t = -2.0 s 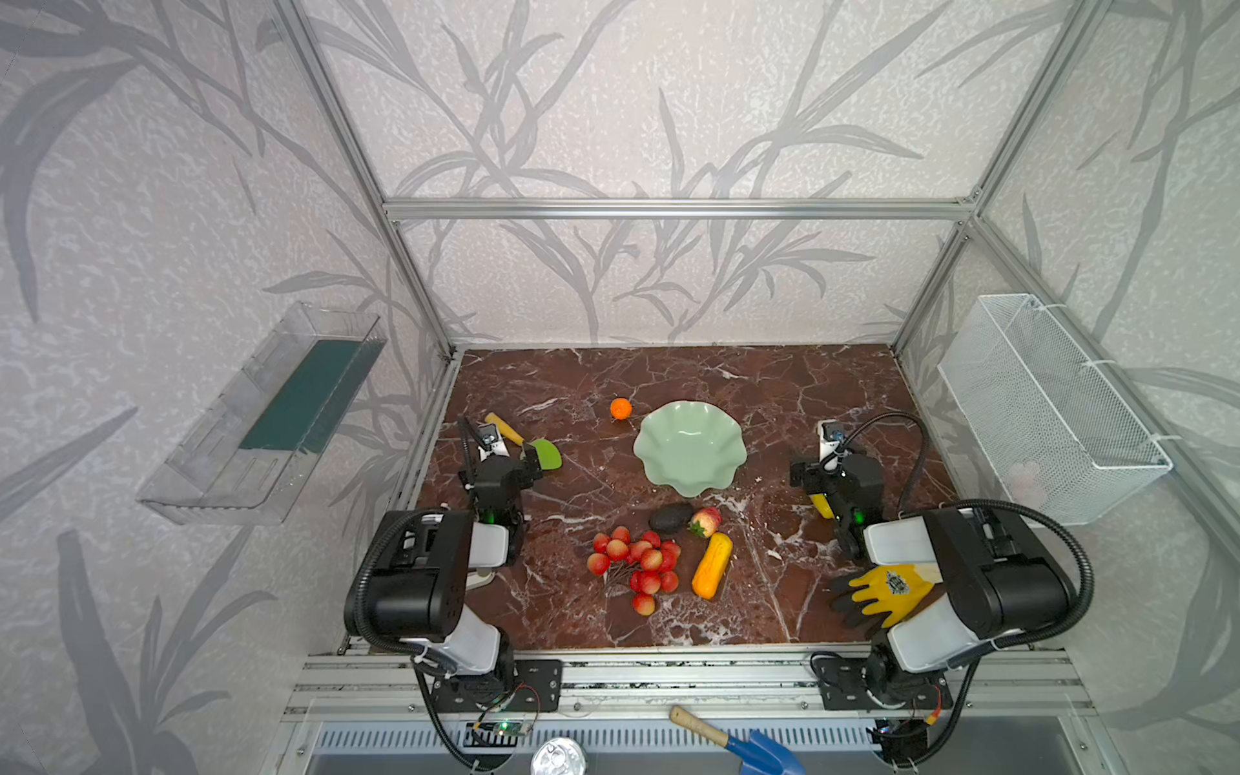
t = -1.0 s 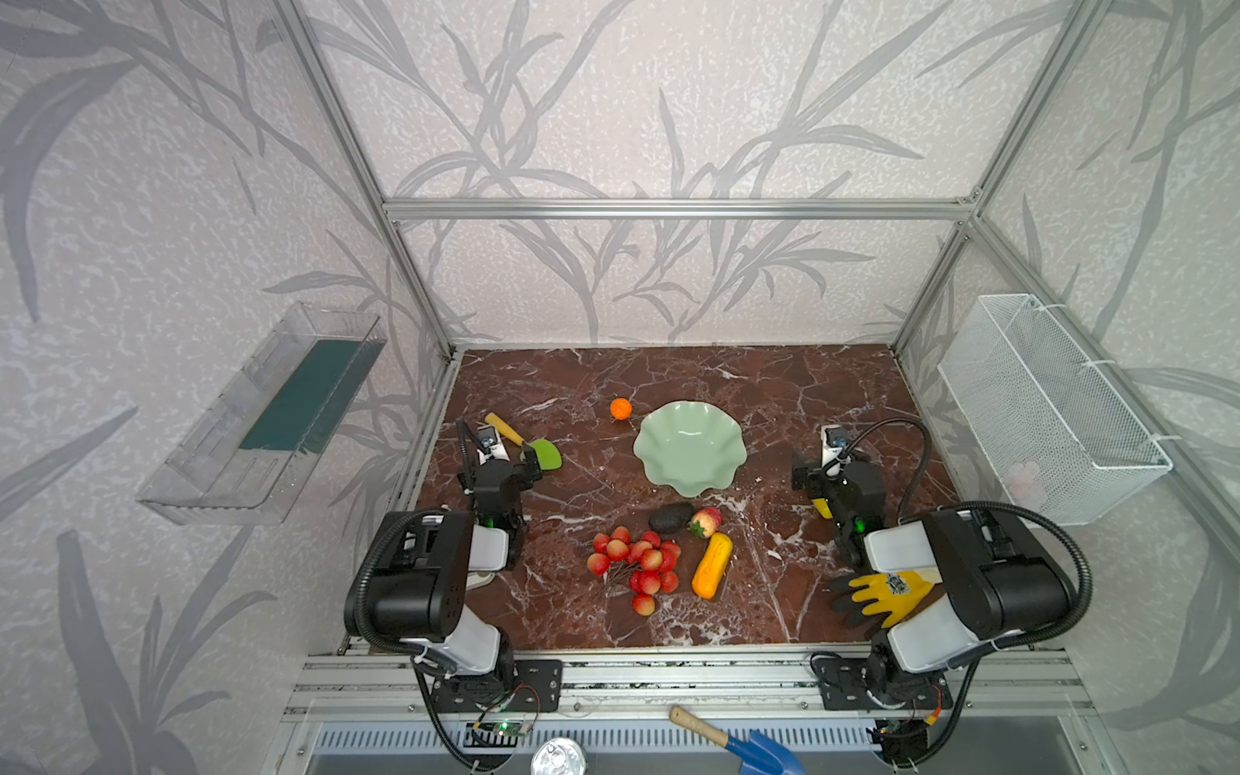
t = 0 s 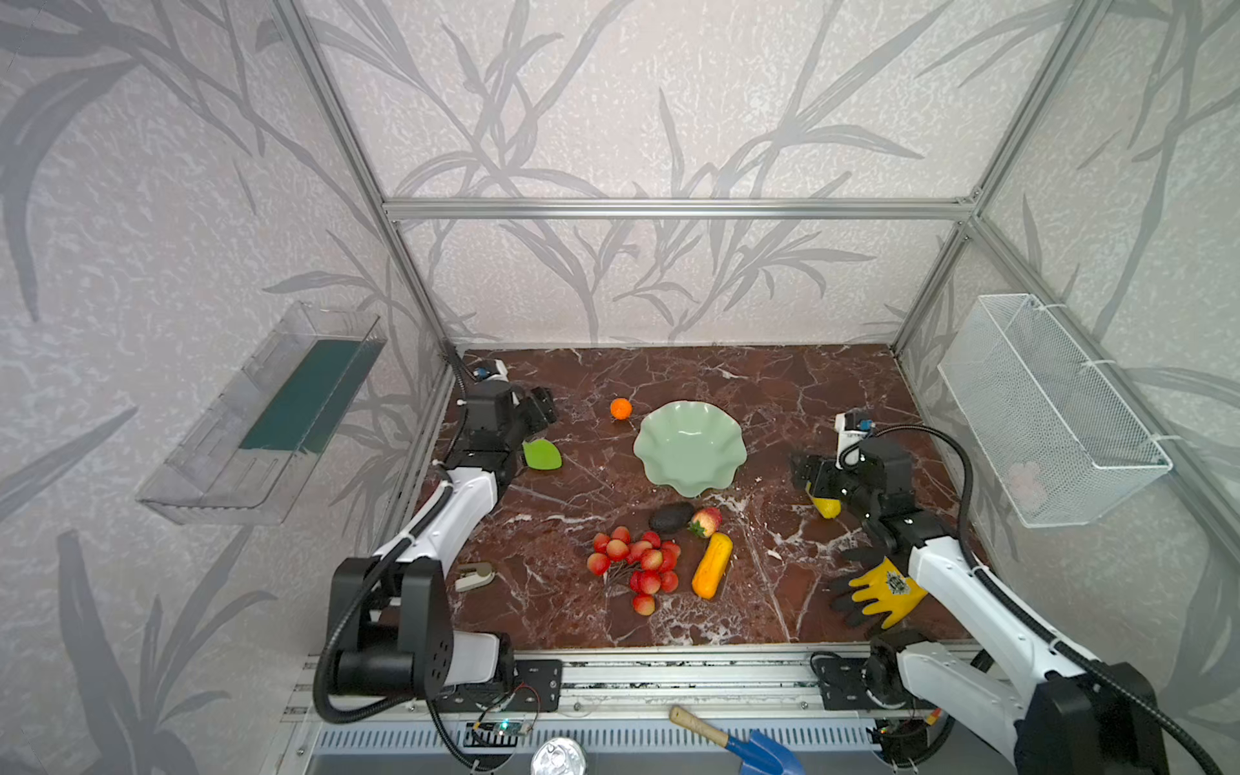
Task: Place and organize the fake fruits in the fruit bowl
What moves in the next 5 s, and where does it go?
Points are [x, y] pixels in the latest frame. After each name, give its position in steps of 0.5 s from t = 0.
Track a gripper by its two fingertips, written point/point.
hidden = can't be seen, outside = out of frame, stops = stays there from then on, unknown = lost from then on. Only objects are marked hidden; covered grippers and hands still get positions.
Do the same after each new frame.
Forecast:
small orange: [620, 409] [620, 409] [620, 410] [618, 415] hidden hidden hidden [696, 455] stops
long yellow-orange fruit: [713, 566] [713, 566] [713, 566] [713, 566] [713, 566] [713, 566] [711, 566] [710, 567] [715, 575] [733, 492] [719, 456]
robot's left gripper: [518, 406]/[550, 392] [593, 395]/[622, 387] [602, 404]/[630, 397] [614, 410]/[628, 407] [659, 426]/[675, 425] [689, 450]/[704, 451] [687, 450]/[712, 450] [682, 388]/[718, 388] [592, 437]/[634, 435] [556, 475]/[599, 470] [566, 483]/[609, 483]
robot's right gripper: [788, 455]/[827, 458] [755, 481]/[792, 478] [746, 500]/[783, 494] [748, 503]/[785, 497] [741, 510]/[778, 502] [726, 536]/[760, 525] [714, 556]/[746, 546] [699, 554]/[730, 546] [703, 547]/[719, 545] [740, 461]/[756, 460] [707, 419]/[722, 418]

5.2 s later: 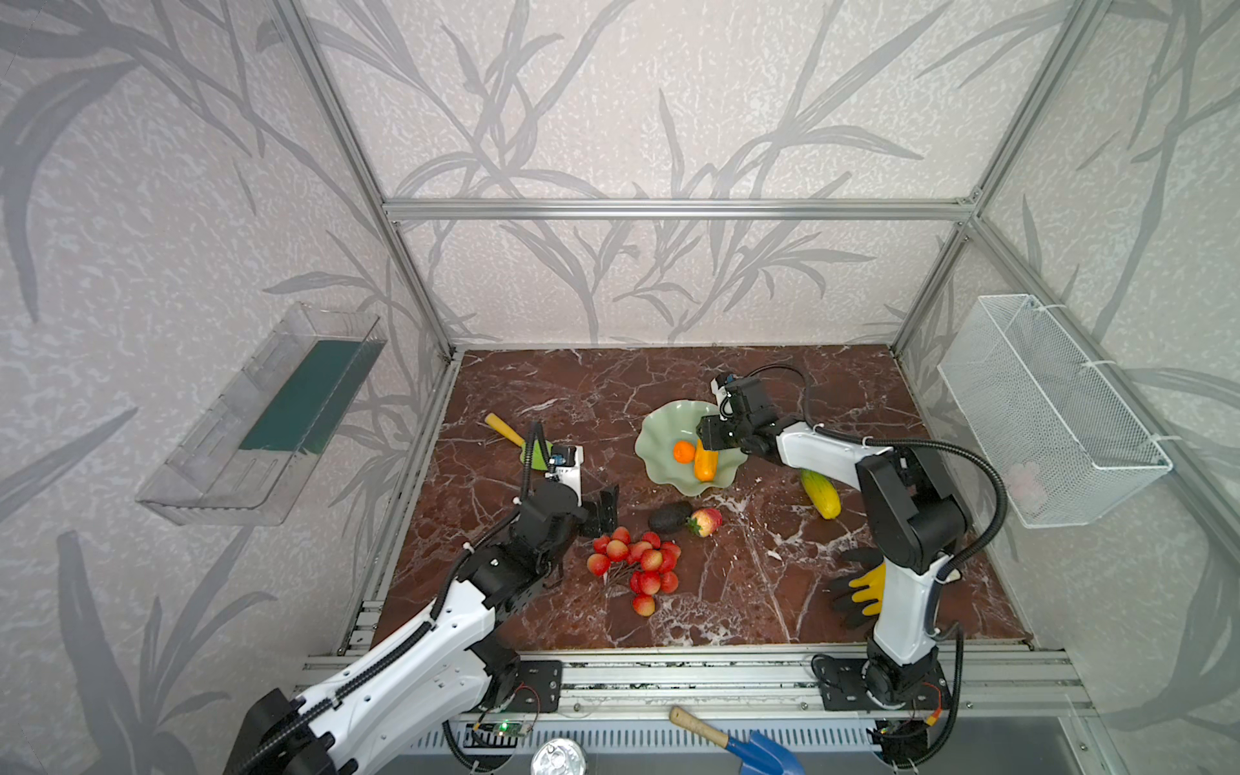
dark avocado: [670, 517] [670, 517] [670, 517] [663, 519] [640, 515] [651, 490] hidden hidden [689, 463] stops
robot's left gripper: [577, 482]/[619, 486] [625, 487]/[659, 500] [651, 505]/[681, 523] [659, 517]/[676, 529] [633, 507]/[649, 518] [639, 468]/[656, 479] [689, 458]/[702, 470] [681, 457]/[703, 475] [639, 415]/[679, 431] [554, 449]/[602, 448] [528, 457]/[577, 450]
robot's right gripper: [696, 428]/[717, 425] [710, 410]/[747, 405] [741, 449]/[782, 444] [752, 446]/[795, 442] [752, 449]/[795, 445] [749, 450]/[791, 446] [755, 462]/[796, 459] [753, 466]/[795, 462] [728, 489]/[766, 482] [695, 523]/[730, 512] [680, 522]/[707, 513]

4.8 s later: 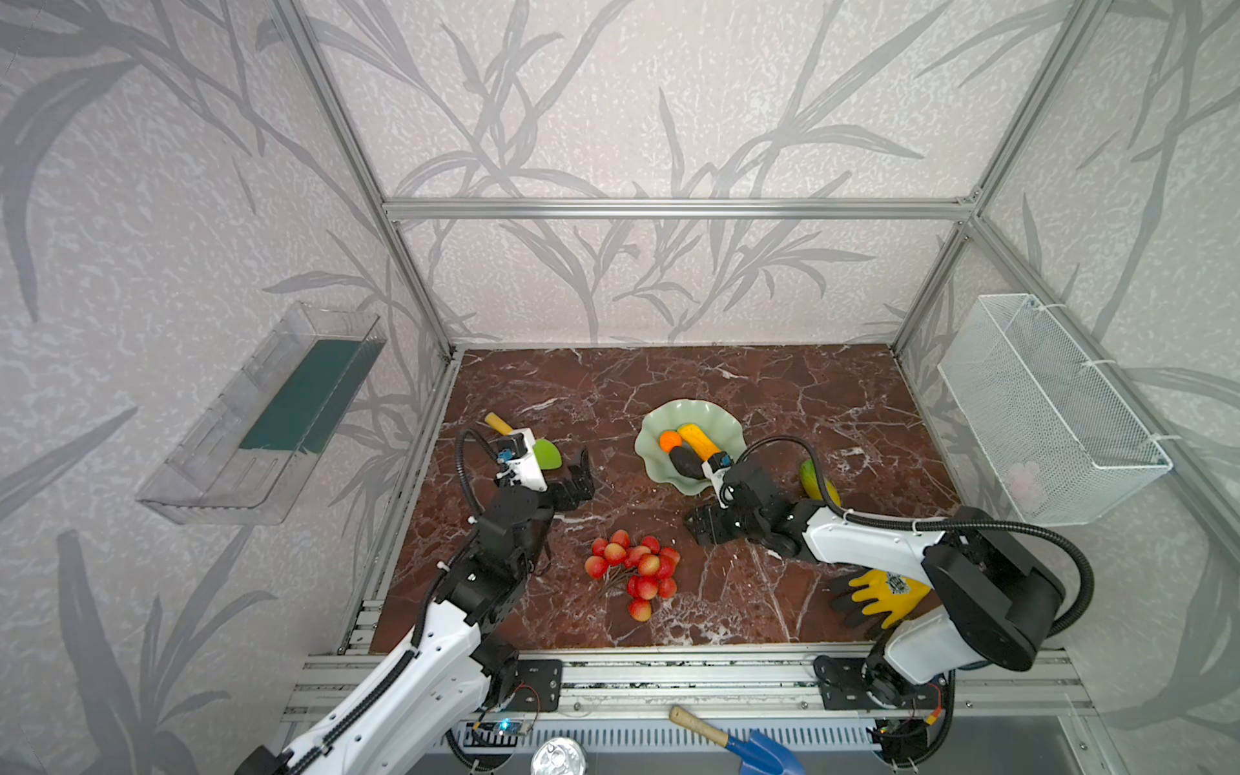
red-yellow strawberry with green top: [705, 521] hidden [699, 521] [687, 503] [673, 463] stops
bunch of red lychees: [635, 572] [635, 572] [635, 572] [635, 572] [635, 572] [635, 572] [635, 572] [636, 571] [639, 570] [638, 551] [638, 521]
robot's left gripper: [536, 453]/[585, 447] [523, 463]/[572, 454] [523, 463]/[571, 454] [521, 469]/[568, 458] [518, 488]/[562, 474] [543, 512]/[579, 502] [591, 556]/[615, 552] [593, 590]/[616, 590] [604, 595]/[629, 599] [623, 590]/[627, 591] [628, 567]/[628, 567]
robot's right gripper: [683, 522]/[714, 512] [678, 528]/[709, 517] [683, 532]/[705, 524] [683, 514]/[697, 506] [667, 463]/[682, 455] [657, 460]/[684, 449] [684, 434]/[722, 420] [697, 448]/[736, 434] [702, 452]/[741, 438] [709, 458]/[749, 444] [713, 459]/[753, 446]

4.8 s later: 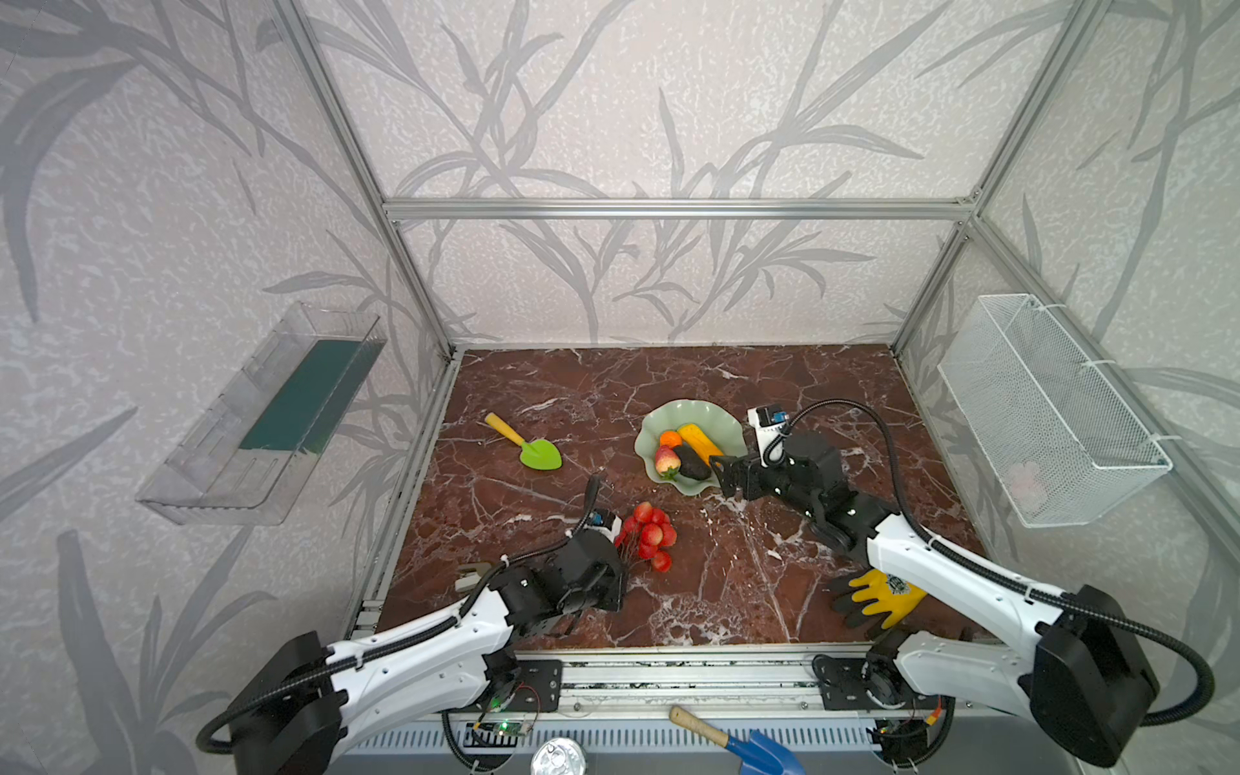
bunch of red lychees: [639, 537] [635, 490] [680, 440] [706, 432] [704, 441] stops
robot's left gripper: [629, 577]/[630, 578] [625, 535]/[626, 535] [670, 467]/[671, 467] [696, 458]/[697, 458] [670, 432]/[707, 445] [521, 452]/[578, 455] [463, 497]/[515, 484] [478, 469]/[525, 459] [480, 455]/[527, 444] stops
robot's right gripper: [711, 458]/[752, 445] [719, 459]/[760, 448] [738, 458]/[781, 448] [759, 464]/[804, 456] [763, 462]/[809, 456] [771, 461]/[819, 453] [798, 459]/[847, 455] [800, 449]/[847, 446] stops

